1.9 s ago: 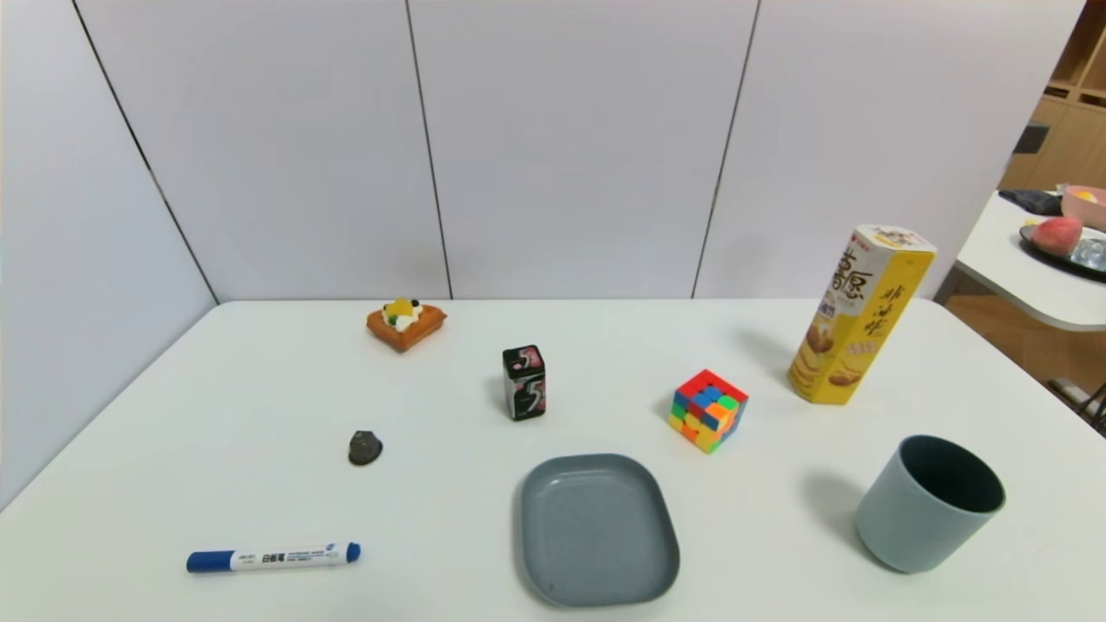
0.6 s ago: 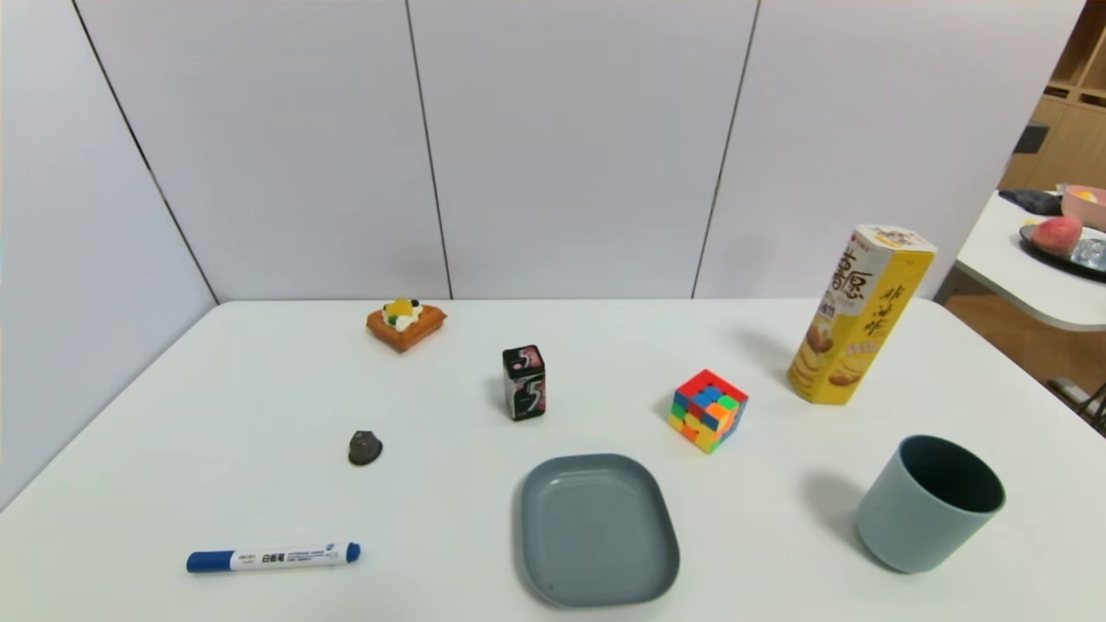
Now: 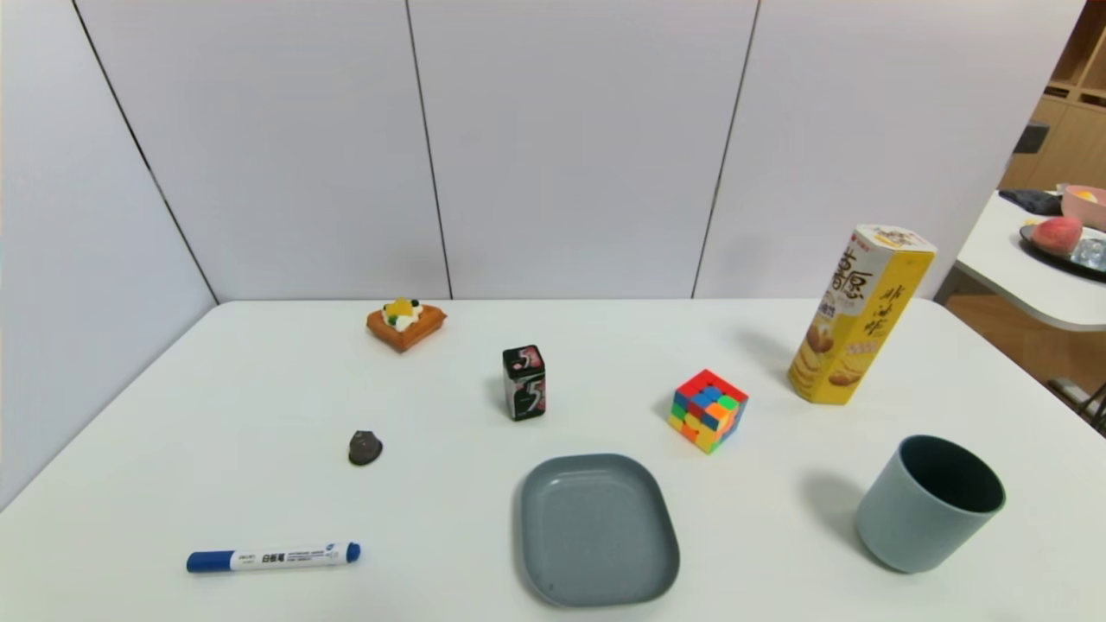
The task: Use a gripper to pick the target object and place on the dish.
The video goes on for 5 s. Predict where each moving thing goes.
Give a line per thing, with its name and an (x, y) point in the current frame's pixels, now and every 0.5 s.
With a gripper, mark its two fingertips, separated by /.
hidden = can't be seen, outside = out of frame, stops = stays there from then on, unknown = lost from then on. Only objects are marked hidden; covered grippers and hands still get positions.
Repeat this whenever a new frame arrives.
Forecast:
black robot gripper: outside outside (954, 581)/(1051, 529) (934, 573)/(1030, 525) (918, 563)/(1013, 518) (907, 548)/(1002, 509) (893, 537)/(989, 505) (882, 536)/(977, 510) (873, 536)/(968, 512) (868, 532)/(962, 509) (863, 528)/(956, 505)

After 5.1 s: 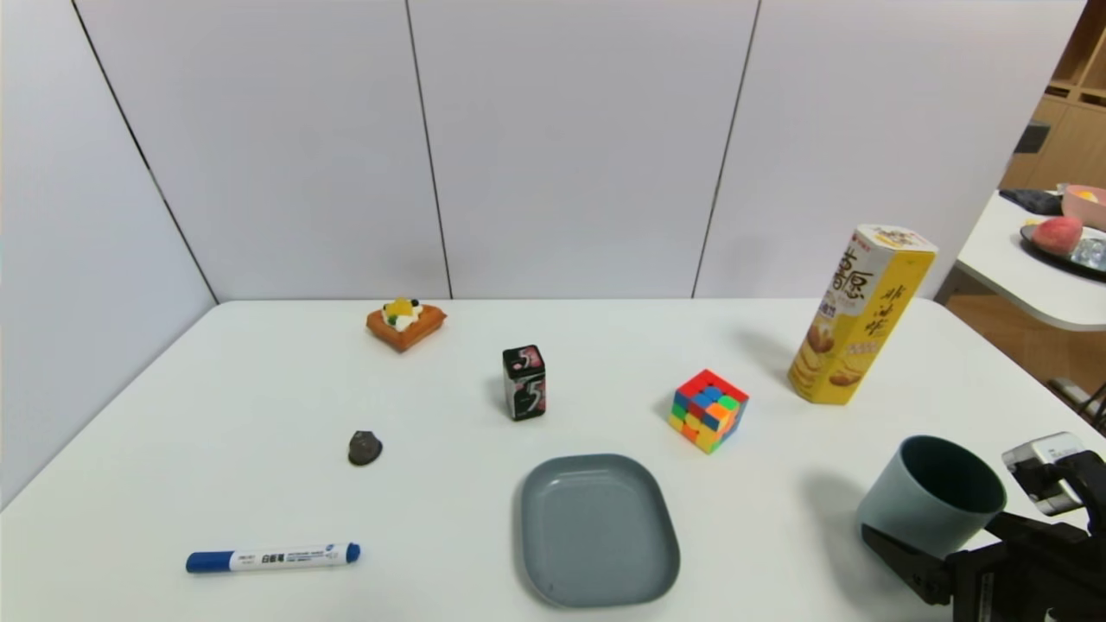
grey-blue cup: (930, 503) (930, 503) (930, 503) (930, 503) (930, 503) (940, 500) (944, 499) (948, 465) (948, 384) (899, 304) (747, 327)
black robot gripper: (862, 527)/(956, 505) (859, 523)/(951, 502) (861, 522)/(952, 499) (861, 513)/(954, 492) (861, 510)/(954, 489) (872, 503)/(958, 485) (876, 501)/(959, 484) (879, 465)/(964, 451) (873, 389)/(957, 373) (821, 316)/(904, 295) (682, 347)/(756, 313)

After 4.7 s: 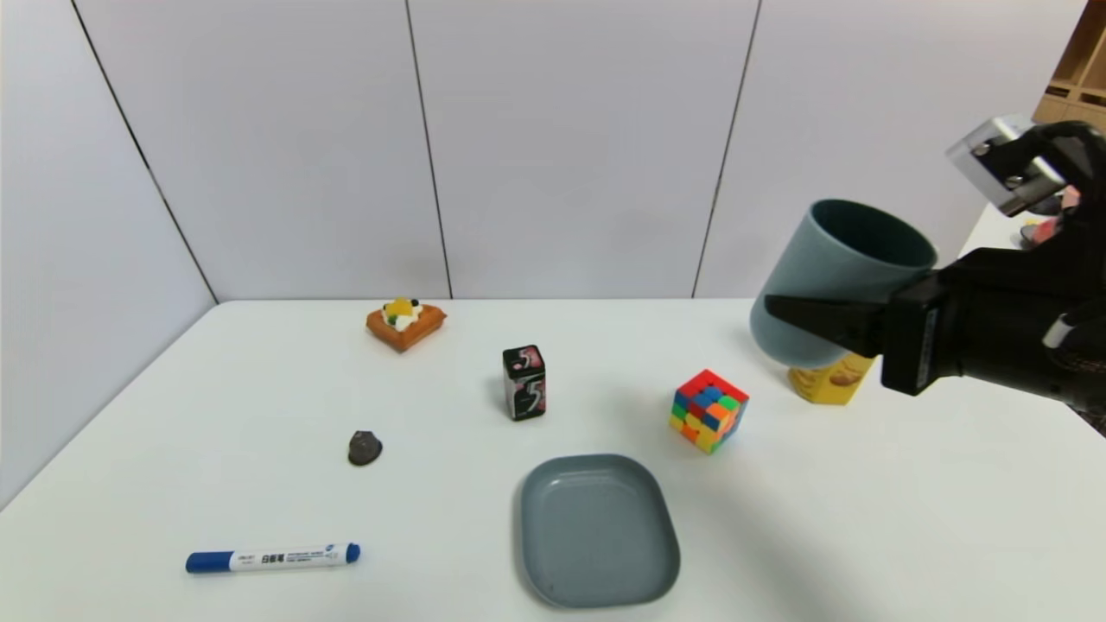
grey-blue cup: (840, 285) (667, 364) (635, 418) (613, 470) (598, 478) (588, 482) (588, 480) (589, 479) stops
black robot gripper: (766, 301)/(847, 275) (609, 388)/(677, 346) (583, 445)/(647, 399) (568, 499)/(627, 451) (558, 507)/(614, 459) (551, 509)/(607, 462) (550, 506)/(607, 460) (550, 504)/(607, 459) (550, 500)/(610, 449) (551, 495)/(615, 435) (551, 490)/(621, 422)

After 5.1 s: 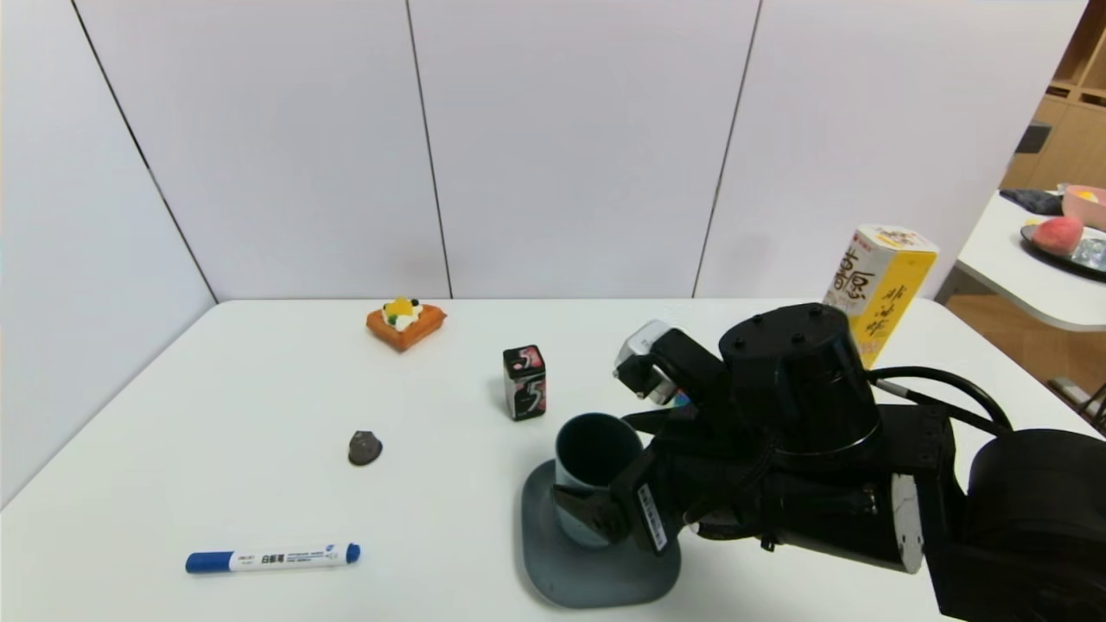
black robot gripper: (551, 489)/(622, 418) (601, 414)/(674, 348) (736, 306)/(822, 254) (932, 238)/(1033, 201) outside outside outside outside outside outside outside

